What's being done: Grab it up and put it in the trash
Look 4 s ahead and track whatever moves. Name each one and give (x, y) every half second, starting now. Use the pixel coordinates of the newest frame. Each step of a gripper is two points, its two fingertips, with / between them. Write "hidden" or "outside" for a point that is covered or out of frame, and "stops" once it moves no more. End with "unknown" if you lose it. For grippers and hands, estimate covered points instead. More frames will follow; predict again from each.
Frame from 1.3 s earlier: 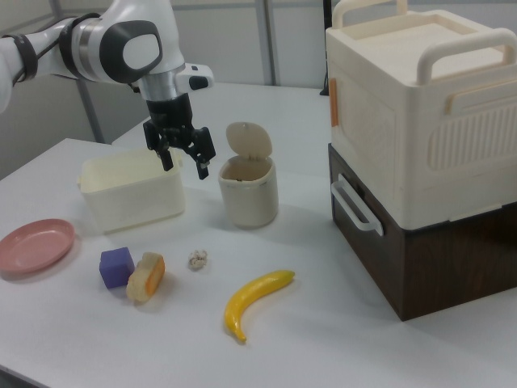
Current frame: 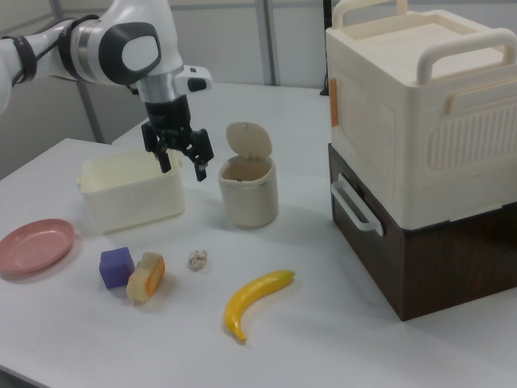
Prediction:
crumpled paper ball: (198, 259) (198, 259) (198, 259) (200, 247) (205, 209) (208, 185) hidden hidden hidden
gripper: (202, 179)/(170, 172) (189, 223)/(157, 216) (198, 248)/(171, 240) (204, 262)/(184, 257) (200, 237)/(195, 235) (215, 170)/(209, 169) (249, 157)/(235, 154) (228, 164)/(198, 155) (187, 175)/(155, 166)

